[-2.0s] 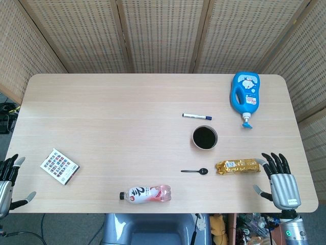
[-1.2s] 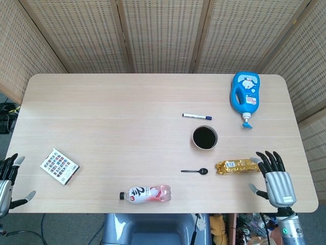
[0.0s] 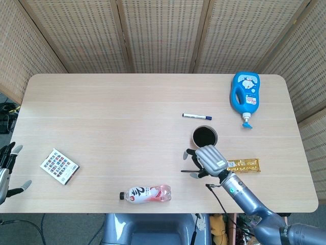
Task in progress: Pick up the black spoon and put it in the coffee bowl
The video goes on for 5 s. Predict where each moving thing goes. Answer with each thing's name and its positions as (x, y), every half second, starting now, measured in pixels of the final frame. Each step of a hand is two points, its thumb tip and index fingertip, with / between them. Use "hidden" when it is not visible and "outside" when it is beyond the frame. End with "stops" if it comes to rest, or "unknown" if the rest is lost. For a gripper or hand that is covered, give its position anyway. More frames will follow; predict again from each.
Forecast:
left robot hand: (31, 181)/(22, 146) (26, 178)/(16, 143) (25, 178)/(14, 143) (26, 179)/(15, 143) (24, 180)/(13, 144) (24, 180)/(13, 145) (23, 181)/(11, 146) stops
right robot hand: (191, 174)/(184, 159) (183, 173)/(179, 165) (184, 171)/(181, 164) (187, 173)/(183, 167) (187, 173)/(184, 168) (186, 173)/(184, 169) (186, 173)/(184, 169) (187, 173)/(185, 169) (187, 173)/(186, 170) (188, 175)/(187, 172) (189, 176)/(187, 174)

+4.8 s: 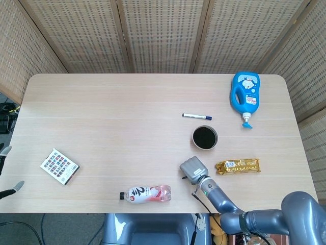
black spoon: (195, 173) (195, 173) (195, 173) (194, 172) (193, 170) (192, 167) (191, 164) (191, 157) (196, 144) (200, 140) (200, 140)
left robot hand: (23, 181)/(11, 146) (23, 182)/(10, 147) (22, 182)/(10, 147) (22, 182)/(9, 148) (21, 182)/(7, 148) (20, 183)/(7, 148) (21, 183)/(7, 148) (20, 183)/(7, 149) (20, 183)/(7, 149) (20, 184)/(6, 150) (19, 185)/(5, 151)
right robot hand: (189, 176)/(187, 174) (189, 176)/(187, 174) (189, 176)/(187, 174) (189, 176)/(187, 174) (188, 176)/(186, 174) (187, 174)/(185, 172) (186, 170)/(183, 168) (184, 162)/(182, 161) (189, 149)/(187, 147) (194, 145)/(191, 144) (194, 144)/(191, 142)

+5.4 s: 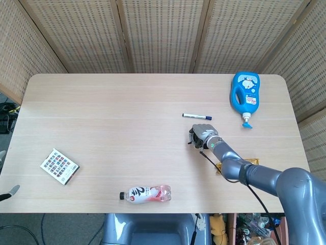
right robot hand: (193, 143)/(191, 141) (192, 144)/(190, 142) (193, 143)/(191, 141) (192, 141)/(189, 140) (195, 141)/(193, 140) (195, 141)/(192, 139) (195, 141)/(192, 139) (195, 141)/(192, 140) (194, 142)/(192, 140) (196, 141)/(192, 138) (199, 140)/(192, 134)

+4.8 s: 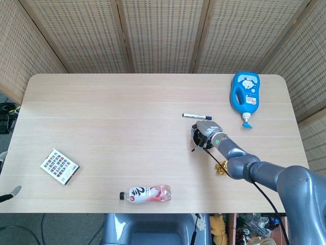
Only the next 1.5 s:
right robot hand: (197, 141)/(192, 136) (201, 138)/(192, 130) (209, 139)/(208, 121) (232, 143)/(233, 121)

